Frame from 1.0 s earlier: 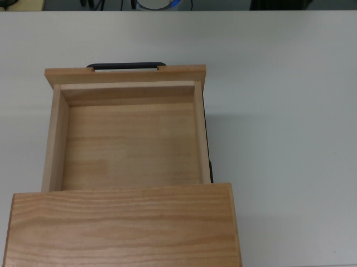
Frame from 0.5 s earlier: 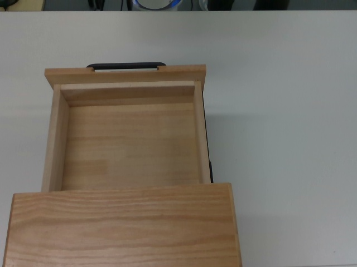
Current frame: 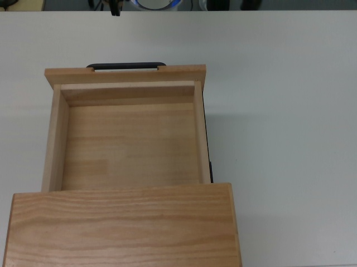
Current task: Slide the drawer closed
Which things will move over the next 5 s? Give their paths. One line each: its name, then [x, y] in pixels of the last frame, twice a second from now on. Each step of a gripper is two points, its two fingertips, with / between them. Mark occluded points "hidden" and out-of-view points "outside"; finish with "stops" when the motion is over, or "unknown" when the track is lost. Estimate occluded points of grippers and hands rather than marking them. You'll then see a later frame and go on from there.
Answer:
wooden drawer with black handle: [128, 131] [128, 131] [128, 133] [127, 151] [126, 204] [126, 249] [126, 256] [127, 260] stops
gripper: [116, 14]/[118, 14] [122, 32]/[122, 32] [116, 66]/[116, 66] [113, 86]/[114, 86] [120, 143]/[120, 143] [126, 190]/[127, 190] [127, 200]/[128, 200] [129, 200]/[130, 200] [123, 125]/[128, 125] [98, 72]/[130, 72] [93, 61]/[139, 61]

